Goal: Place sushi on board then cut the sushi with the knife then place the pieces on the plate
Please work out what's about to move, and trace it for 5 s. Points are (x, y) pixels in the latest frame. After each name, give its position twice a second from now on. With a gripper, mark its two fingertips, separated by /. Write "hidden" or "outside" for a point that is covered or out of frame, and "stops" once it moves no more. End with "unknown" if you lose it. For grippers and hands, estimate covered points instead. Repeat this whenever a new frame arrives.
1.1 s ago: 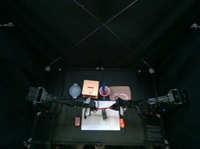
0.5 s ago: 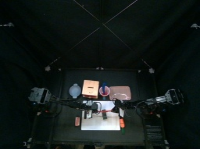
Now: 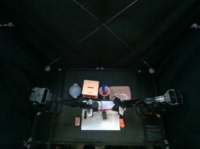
dark green sushi piece: (104, 111) (104, 111) (104, 111) (104, 111) (104, 111) (104, 110) (103, 106) stops

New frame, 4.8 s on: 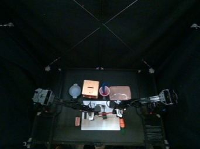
red plastic knife: (106, 113) (106, 113) (107, 112) (107, 113) (106, 114) (106, 115) (106, 116) (107, 116) (107, 116) (107, 118) (106, 118)
left gripper: (100, 114)/(100, 113) (100, 114)/(100, 113) (99, 113)/(99, 112) (99, 114)/(99, 112) (100, 114)/(100, 113) (100, 115)/(100, 114) (100, 116)/(100, 115) (100, 117)/(100, 115) (100, 117)/(100, 116) (99, 118)/(99, 117) (99, 119)/(99, 117)
right gripper: (112, 113)/(112, 112) (112, 112)/(112, 111) (111, 112)/(111, 111) (111, 114)/(111, 112) (112, 114)/(112, 113) (112, 115)/(112, 114) (112, 116)/(112, 115) (112, 116)/(112, 115) (112, 117)/(112, 116) (112, 119)/(112, 118) (112, 119)/(112, 118)

